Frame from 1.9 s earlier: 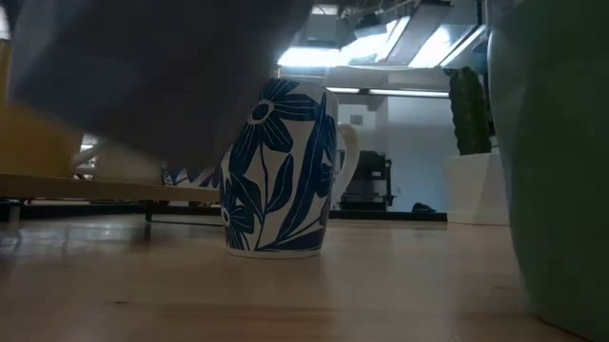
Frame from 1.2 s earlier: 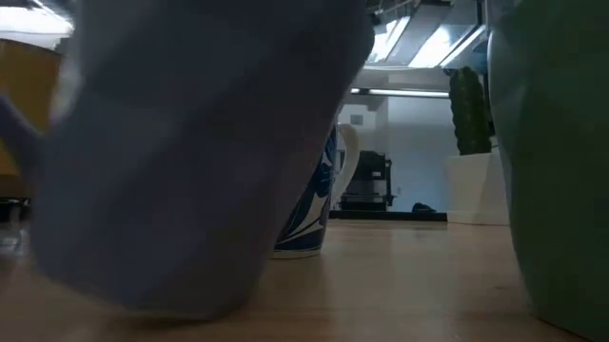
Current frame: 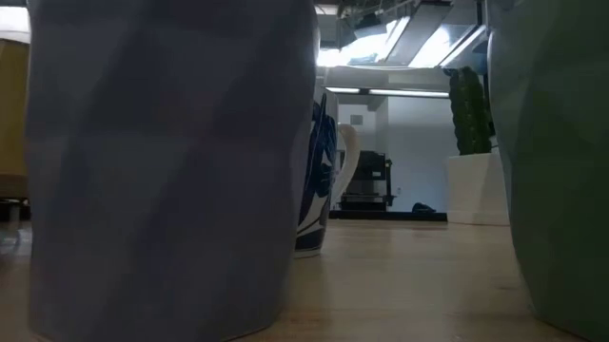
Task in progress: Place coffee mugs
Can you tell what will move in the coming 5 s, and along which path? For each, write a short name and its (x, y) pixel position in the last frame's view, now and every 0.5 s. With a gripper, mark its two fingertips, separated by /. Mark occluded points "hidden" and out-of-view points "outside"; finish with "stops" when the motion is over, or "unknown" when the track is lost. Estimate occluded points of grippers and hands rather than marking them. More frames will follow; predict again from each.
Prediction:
white mug with blue flowers: (282, 169) (282, 169) hidden hidden hidden (297, 93) hidden hidden hidden hidden hidden

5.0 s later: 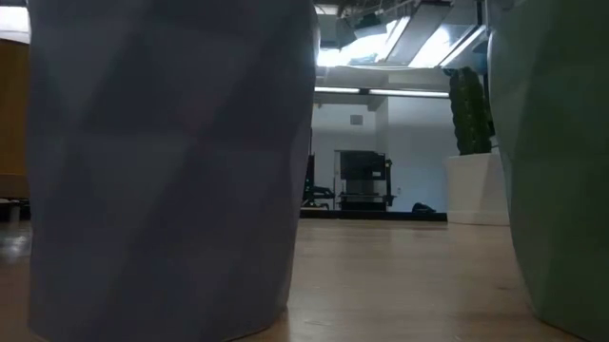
purple faceted mug: (169, 156) (169, 156) (169, 156) (169, 156) (169, 156) (169, 156) (169, 156) (169, 156) (169, 156) (158, 118) (131, 24)

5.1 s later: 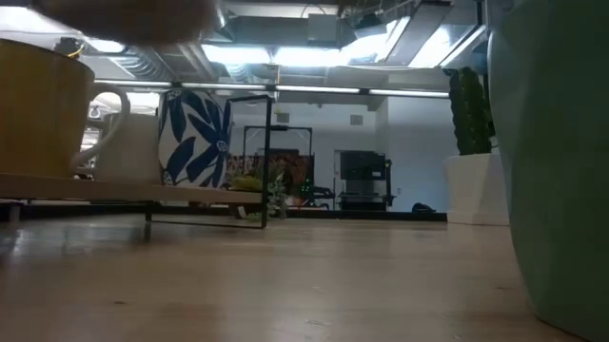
purple faceted mug: (126, 5) (74, 28) (56, 73) (89, 95) (94, 108) stops
left gripper: outside outside (65, 59)/(85, 63) (95, 80)/(114, 84) (98, 85)/(128, 90) (99, 58)/(154, 69) (100, 0)/(168, 27) outside outside outside outside

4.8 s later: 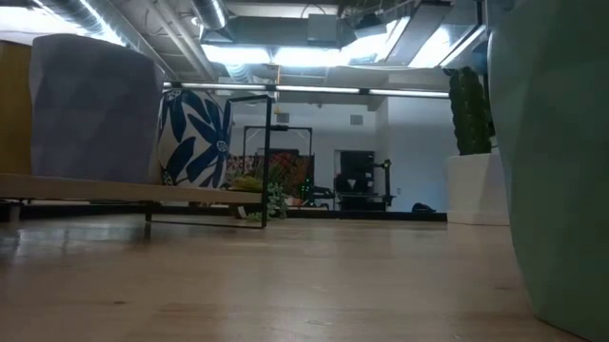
green faceted mug: (590, 160) (580, 160) (436, 158) (377, 158) (379, 149) (388, 108) (397, 66) (373, 32) (219, 28) (64, 24) (2, 33)

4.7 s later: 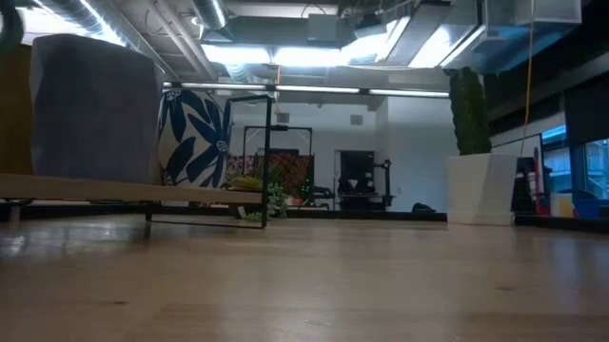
green faceted mug: (2, 23) (2, 39) (2, 56) (2, 63) stops

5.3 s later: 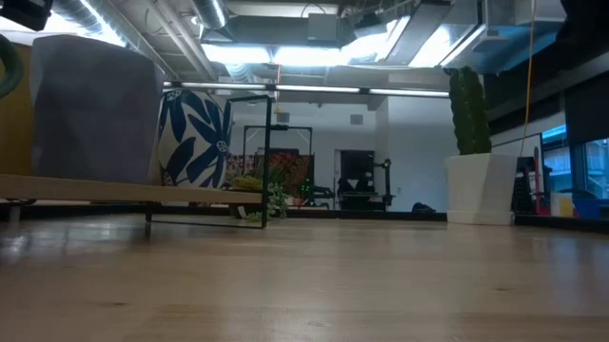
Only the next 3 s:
right gripper: (557, 38)/(601, 38) (557, 43)/(601, 46) (557, 46)/(600, 52) stops

